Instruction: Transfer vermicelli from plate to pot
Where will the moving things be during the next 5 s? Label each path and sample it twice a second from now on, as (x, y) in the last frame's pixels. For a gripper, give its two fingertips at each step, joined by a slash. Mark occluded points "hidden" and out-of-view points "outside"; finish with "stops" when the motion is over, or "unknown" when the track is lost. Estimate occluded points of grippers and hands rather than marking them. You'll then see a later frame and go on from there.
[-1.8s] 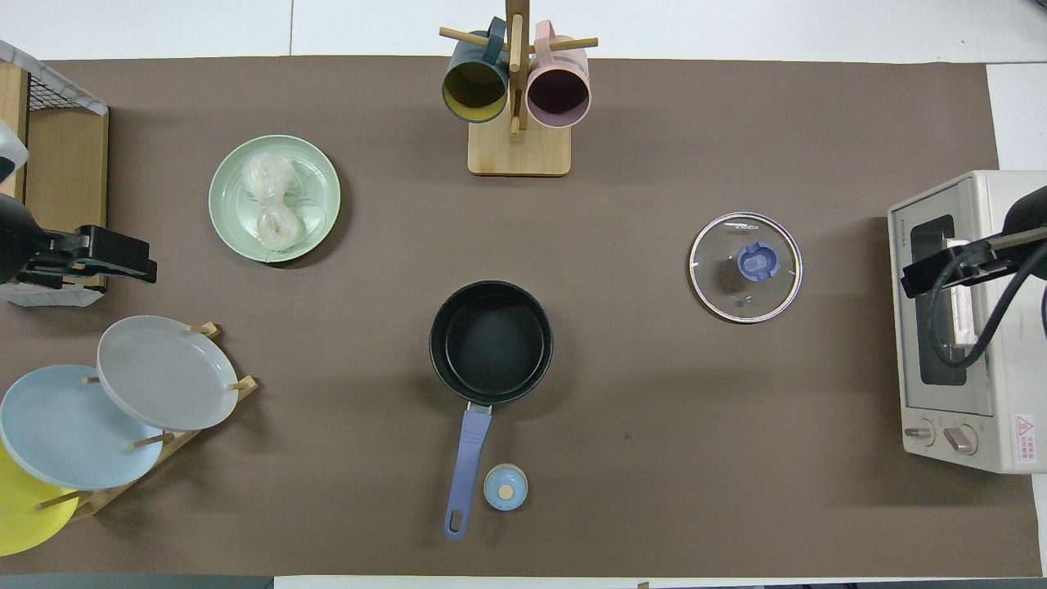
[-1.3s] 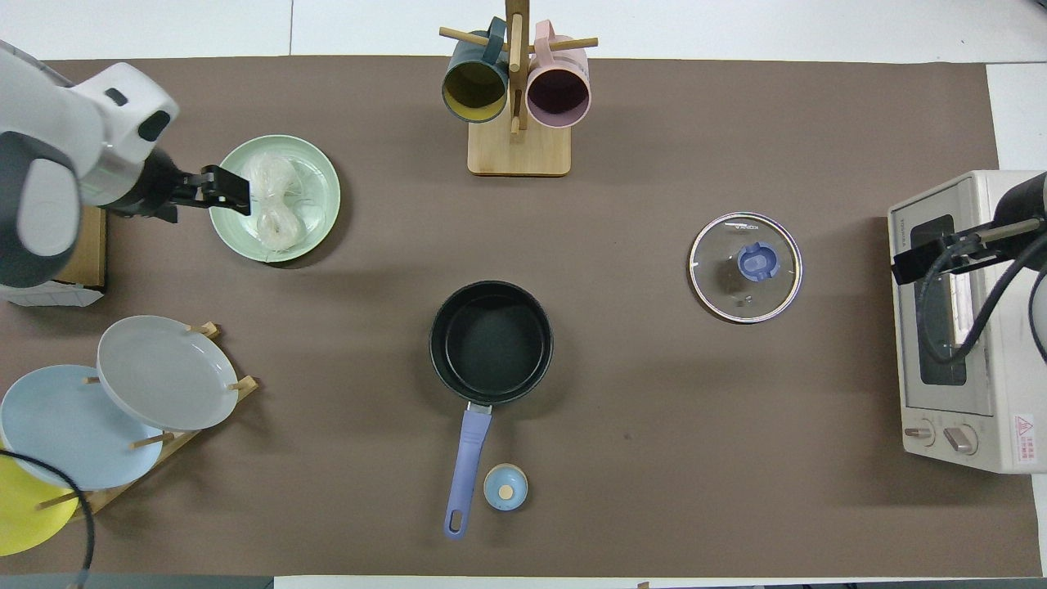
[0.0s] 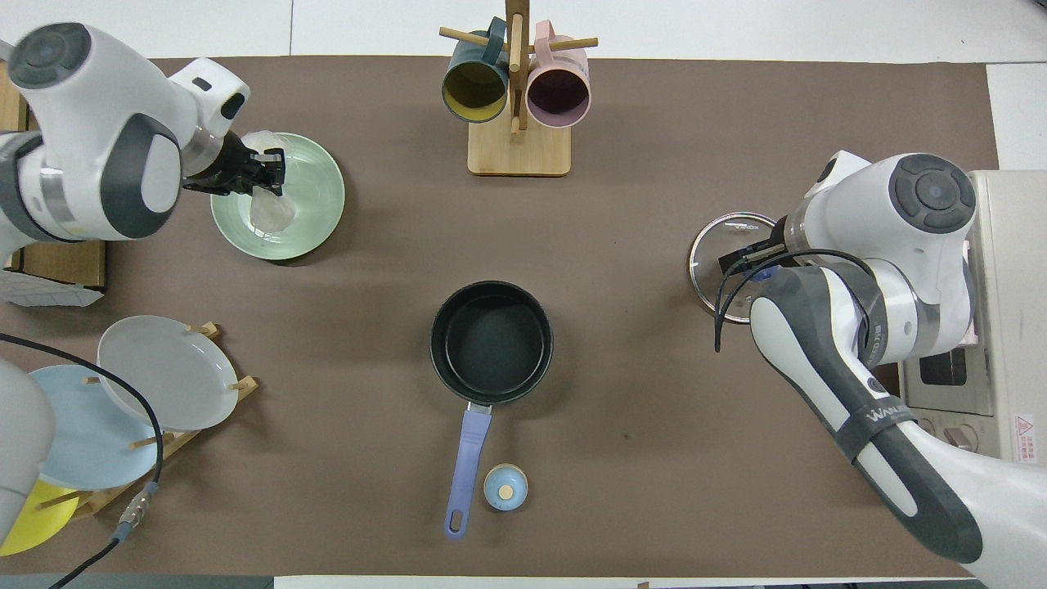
white vermicelli bundle: (267, 183) (321, 236) (486, 348) (486, 341) (489, 342) (487, 344) (486, 344) hidden hidden hidden hidden
glass lid with blue knob: (744, 267) (744, 267) (744, 267) (745, 267) (746, 265) (744, 258) (655, 260) (563, 305) (502, 344) hidden hidden
robot's left gripper: (273, 186)/(257, 190) (335, 230)/(315, 238) (487, 347)/(470, 353) (485, 335)/(469, 341) (498, 337)/(466, 348) (392, 270)/(317, 287) (221, 233)/(141, 238) (211, 240)/(131, 246) (177, 242)/(94, 251) (177, 269)/(94, 278) (155, 265)/(68, 271)
robot's right gripper: (787, 247)/(729, 264) (782, 253)/(729, 269) (779, 253)/(729, 270) (775, 255)/(734, 269) (772, 254)/(734, 266) (761, 240)/(722, 255) (678, 250)/(632, 261) (579, 305)/(531, 308) (526, 344)/(479, 344) (519, 353)/(473, 353) (517, 351)/(471, 352)

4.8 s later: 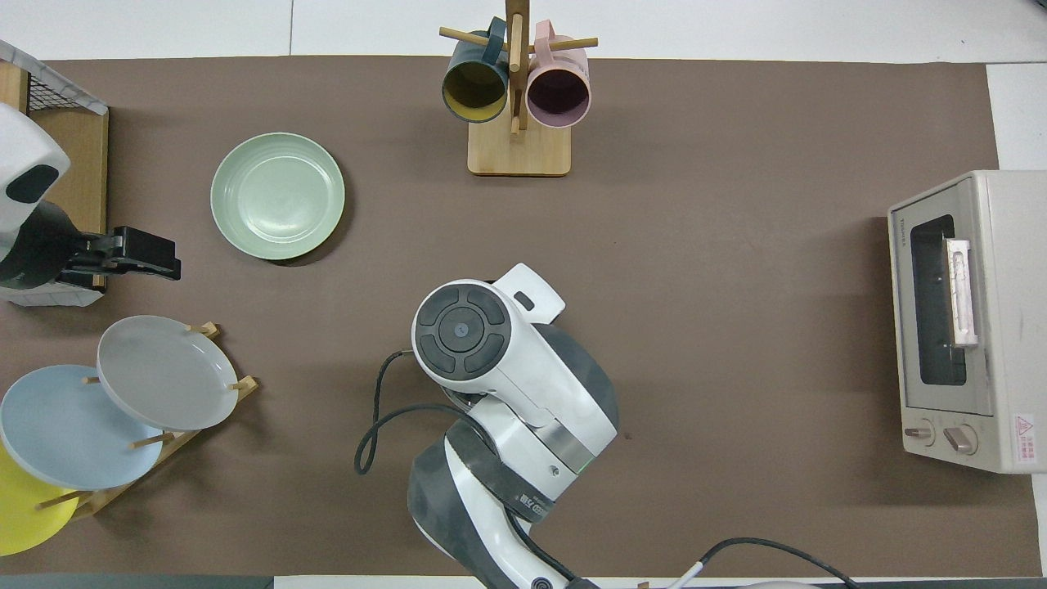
robot's left gripper: (160, 265)/(73, 273) (154, 266)/(67, 270) (157, 268)/(71, 272) (156, 270)/(69, 274) (152, 268)/(64, 272) (148, 268)/(60, 272) (147, 268)/(59, 272) (151, 269)/(63, 272) (141, 270)/(49, 272) (149, 270)/(59, 272) (150, 269)/(62, 273)
robot's right gripper: (519, 353)/(473, 353) (516, 349)/(470, 350) (513, 346)/(467, 347) (513, 345)/(467, 346) (509, 344)/(464, 346) (509, 344)/(463, 346) (532, 324)/(465, 325) (630, 263)/(553, 267) (848, 231)/(757, 245) (945, 228)/(855, 244) (972, 236)/(885, 251)

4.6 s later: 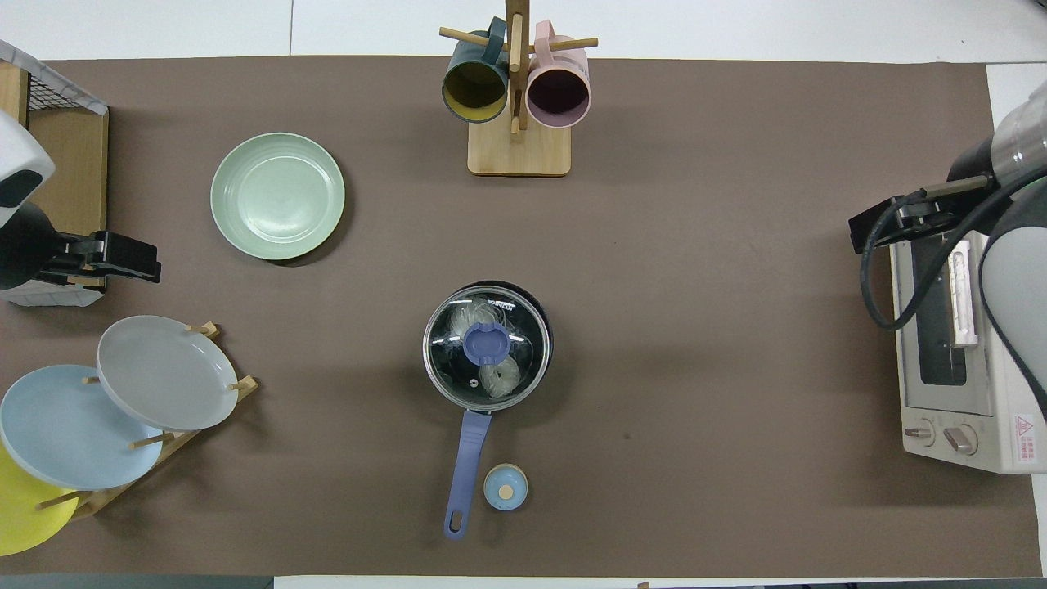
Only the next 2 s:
robot's right gripper: (950, 229)/(861, 245) (973, 240)/(886, 256) (981, 280)/(895, 295) (994, 274)/(907, 288) (1001, 272)/(913, 284)

